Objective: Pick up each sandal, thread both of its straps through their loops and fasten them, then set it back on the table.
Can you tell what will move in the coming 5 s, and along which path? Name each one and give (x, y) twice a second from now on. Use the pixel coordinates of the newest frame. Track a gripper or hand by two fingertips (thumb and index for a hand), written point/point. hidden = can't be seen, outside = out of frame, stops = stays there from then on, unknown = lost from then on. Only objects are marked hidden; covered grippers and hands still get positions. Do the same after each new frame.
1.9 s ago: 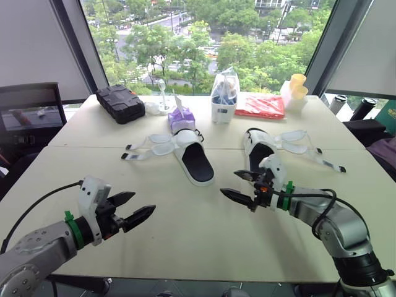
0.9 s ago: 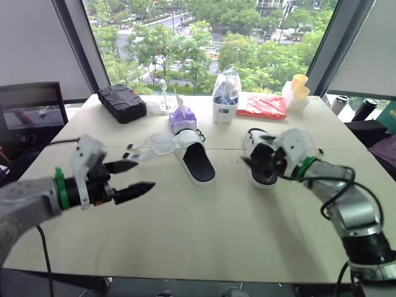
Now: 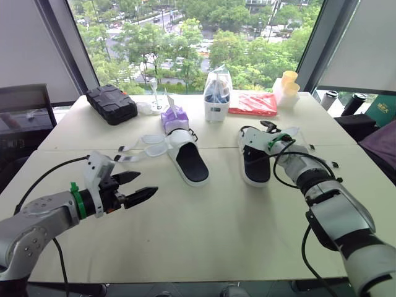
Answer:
white sandal with black insole: (256, 155) (250, 158) (243, 170) (235, 194) (229, 212) (228, 214) (228, 214) (230, 215) (232, 216) (230, 215) (230, 213)
left gripper: (141, 173)/(158, 188) (141, 175)/(158, 190) (142, 177)/(160, 193) (147, 179)/(164, 196) (157, 185)/(172, 205) (167, 192)/(178, 214) (180, 202)/(185, 218) (193, 213)/(192, 217) (196, 212)/(195, 216) (196, 210)/(194, 215) (196, 209)/(194, 213)
right gripper: (252, 139)/(260, 122) (243, 145)/(244, 136) (234, 160)/(230, 156) (225, 188)/(222, 185) (223, 207)/(209, 192) (247, 201)/(233, 179) (264, 174)/(265, 152) (252, 153)/(265, 145) (225, 152)/(234, 162) (219, 146)/(223, 151) (219, 158)/(222, 157)

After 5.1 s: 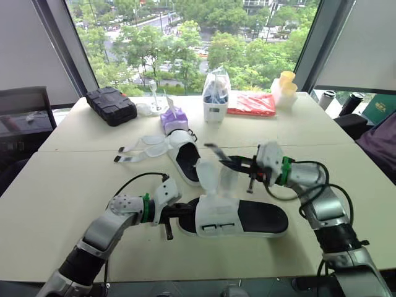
left gripper: (196, 209)/(194, 213) (197, 210)/(196, 214) (199, 209)/(198, 213) (202, 207)/(200, 212) stops
right gripper: (218, 161)/(222, 159) (228, 197)/(223, 171) (230, 224)/(228, 200) (232, 251)/(234, 229) (217, 253)/(227, 235) (218, 236)/(221, 235) (224, 199)/(226, 199) (230, 190)/(233, 190) (231, 199)/(233, 199) (230, 209)/(233, 208) (229, 219)/(231, 217)

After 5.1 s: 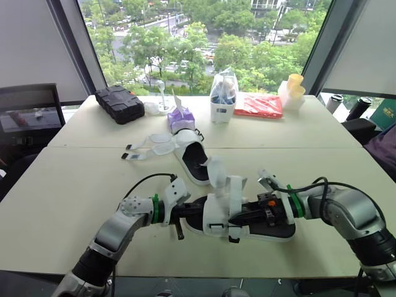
right gripper: (228, 221)/(231, 218) (260, 235)/(261, 222) (241, 248)/(246, 235) (233, 248)/(237, 241) (243, 276)/(245, 274) (238, 277)/(241, 275) (228, 242)/(231, 240) (226, 209)/(231, 209) (232, 208)/(239, 206) (222, 235)/(221, 209) (208, 239)/(207, 221)
human hand: outside outside outside outside outside outside outside (395, 171)/(394, 179) (395, 173)/(395, 180) (394, 171)/(394, 179) (388, 163)/(386, 171)

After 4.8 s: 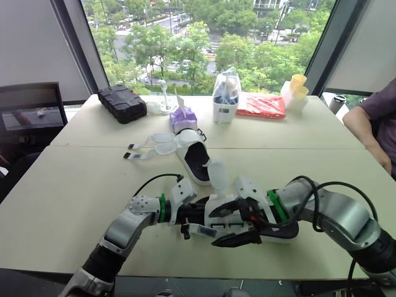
white sandal with black insole: (238, 216) (238, 216) (239, 213) (239, 209) (238, 205) (238, 203) (240, 203) (243, 206) (247, 210) (250, 214) (251, 214)
left gripper: (205, 209)/(204, 213) (205, 209)/(204, 213) (205, 209)/(204, 213) (207, 209)/(206, 213) (210, 209)/(208, 213) (212, 206)/(211, 211) (214, 201)/(213, 206) (215, 199)/(214, 204) stops
right gripper: (211, 244)/(209, 216) (203, 232)/(204, 228) (209, 204)/(210, 201) (215, 195)/(217, 194) (221, 186)/(224, 187) (233, 187)/(237, 187) (253, 201)/(259, 195) (253, 198)/(261, 190) (241, 184)/(249, 177) (228, 170)/(237, 163) (209, 150)/(212, 154)
human hand: (391, 167)/(390, 174) (382, 157)/(381, 165) (379, 153)/(377, 160) (379, 154)/(377, 161) (379, 155)/(377, 163) (380, 156)/(377, 163) (380, 155)/(378, 162) (375, 150)/(372, 155) (367, 143)/(360, 142) (359, 136)/(349, 129) (354, 132)/(344, 125)

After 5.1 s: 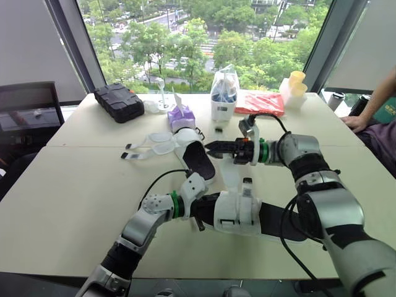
white sandal with black insole: (251, 214) (250, 213) (253, 217) (257, 219) (258, 219) (259, 220) (260, 220) (259, 216) stops
left gripper: (217, 200)/(216, 205) (217, 200)/(215, 205) (220, 203)/(218, 207) (223, 203)/(222, 208) stops
right gripper: (204, 146)/(207, 153) (208, 144)/(210, 146) (214, 182)/(213, 180) (233, 196)/(222, 176) (269, 185)/(273, 156) (258, 255)/(261, 225) (239, 263)/(250, 239) (229, 254)/(243, 232) (228, 241)/(234, 235) (231, 206)/(234, 205) (241, 203)/(244, 202)
human hand: (353, 131)/(343, 125) (355, 128)/(342, 124) (355, 129)/(342, 125) (358, 133)/(345, 127) (357, 134)/(345, 127) (359, 136)/(348, 129) stops

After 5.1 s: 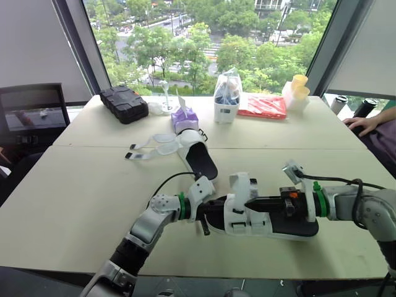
right gripper: (244, 205)/(246, 204) (236, 210)/(241, 204) (228, 222)/(234, 213) (220, 235)/(225, 229) (219, 230)/(222, 229) (228, 217)/(231, 215) (238, 203)/(240, 202) (236, 206)/(238, 205) (239, 207)/(242, 205) (244, 209)/(245, 206) (249, 212)/(247, 207)
human hand: (359, 135)/(348, 129) (359, 135)/(348, 129) (359, 135)/(348, 129) (360, 136)/(349, 129) (360, 136)/(349, 129) (358, 135)/(348, 128) (356, 134)/(346, 128) (356, 132)/(346, 127) (360, 126)/(347, 122) (370, 125)/(358, 119) (380, 125)/(369, 118)

